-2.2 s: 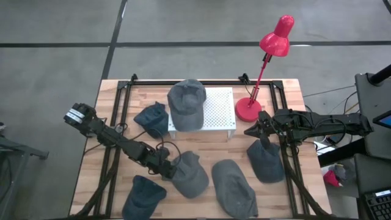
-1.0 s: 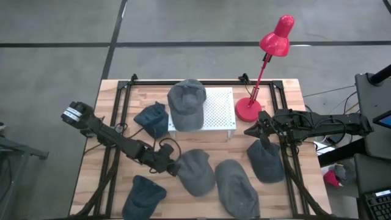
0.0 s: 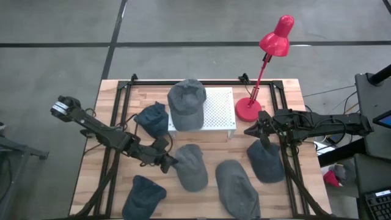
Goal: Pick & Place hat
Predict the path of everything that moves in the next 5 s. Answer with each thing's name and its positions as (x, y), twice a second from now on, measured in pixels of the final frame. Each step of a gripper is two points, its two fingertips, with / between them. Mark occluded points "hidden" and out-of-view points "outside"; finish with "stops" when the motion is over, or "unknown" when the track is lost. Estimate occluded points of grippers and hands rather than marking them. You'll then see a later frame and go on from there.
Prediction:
gray baseball cap: (191, 167) (193, 162) (194, 156) (196, 134) (195, 131) (190, 121) (185, 112) (186, 104) stops
robot's left gripper: (178, 162)/(178, 162) (181, 163)/(181, 163) (182, 151)/(182, 151) (184, 129)/(184, 129) (184, 127)/(184, 127) (181, 112)/(181, 112) (169, 100)/(169, 100) (176, 92)/(176, 92) stops
robot's right gripper: (244, 133)/(244, 132) (244, 133)/(244, 132) (244, 133)/(244, 132) (243, 129)/(243, 129) (242, 127)/(242, 126) (238, 127)/(238, 127) stops

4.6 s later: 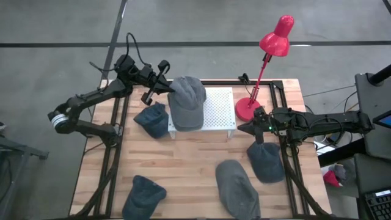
robot's left gripper: (175, 90)/(175, 90) (175, 91)/(175, 91) (176, 94)/(176, 94) (176, 92)/(176, 92) (174, 91)/(174, 91) (173, 88)/(172, 88) (173, 89)/(172, 91) (172, 88)/(170, 90) (168, 85)/(166, 87) (163, 84)/(161, 86) (170, 87)/(169, 90)

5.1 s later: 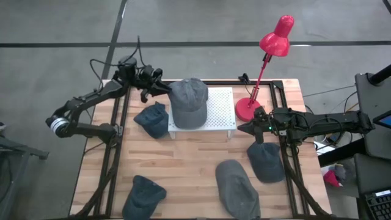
robot's left gripper: (171, 89)/(170, 91) (171, 87)/(169, 90) (159, 90)/(157, 93) (152, 103)/(151, 105) (151, 111)/(151, 113) (148, 119)/(149, 120) (143, 125)/(144, 125) (142, 130)/(144, 130) (140, 128)/(144, 128) (140, 132)/(146, 132) (140, 131)/(147, 131)

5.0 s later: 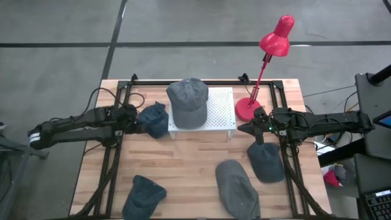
navy baseball cap: (153, 120) (154, 120) (154, 120) (155, 120) (156, 121) (158, 122) (156, 117) (149, 107) (143, 94) (139, 77) (143, 64)
robot's left gripper: (140, 131)/(147, 131) (139, 123)/(145, 121) (139, 124)/(145, 121) (140, 126)/(147, 123) (141, 127)/(146, 124) (146, 123)/(147, 123) (147, 115)/(147, 115) (138, 103)/(138, 103) (131, 88)/(131, 88) (122, 73)/(122, 73) (126, 59)/(126, 59)

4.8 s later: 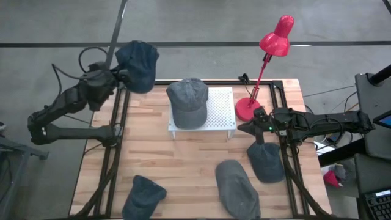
navy baseball cap: (138, 66) (151, 61) (168, 61) (183, 66) (185, 71) (185, 75) (184, 77) (184, 76) stops
robot's left gripper: (123, 63)/(123, 63) (131, 56)/(131, 56) (149, 56)/(149, 56) (167, 60)/(167, 60) (167, 63)/(167, 63) (165, 65)/(165, 65) (166, 66)/(166, 66) (165, 65)/(165, 65) (167, 65)/(167, 65) stops
robot's right gripper: (237, 128)/(237, 128) (238, 122)/(238, 121) (240, 110)/(239, 105) (224, 92)/(227, 82) (213, 81)/(220, 67) (214, 81)/(218, 66) (204, 80)/(208, 65) (198, 86)/(200, 71) (197, 83)/(199, 70) stops

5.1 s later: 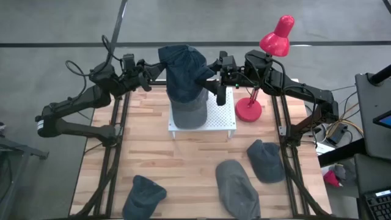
navy baseball cap: (185, 73) (185, 73) (183, 73) (192, 69) (208, 75) (226, 86) (232, 96) (231, 103) (229, 106) stops
robot's left gripper: (166, 62)/(166, 62) (166, 62)/(166, 62) (166, 62)/(166, 62) (167, 65)/(167, 66) (156, 66)/(156, 71) (152, 75)/(152, 79) (153, 76)/(153, 80) (155, 82)/(156, 87) (151, 89)/(152, 94) (148, 96)/(148, 102) (146, 99)/(147, 105)
robot's right gripper: (197, 81)/(198, 71) (197, 81)/(198, 71) (193, 80)/(194, 78) (198, 77)/(198, 77) (208, 78)/(208, 78) (233, 87)/(233, 87) (239, 98)/(239, 98) (235, 105)/(235, 105) (234, 106)/(234, 106) (233, 107)/(233, 107) (239, 106)/(239, 105)

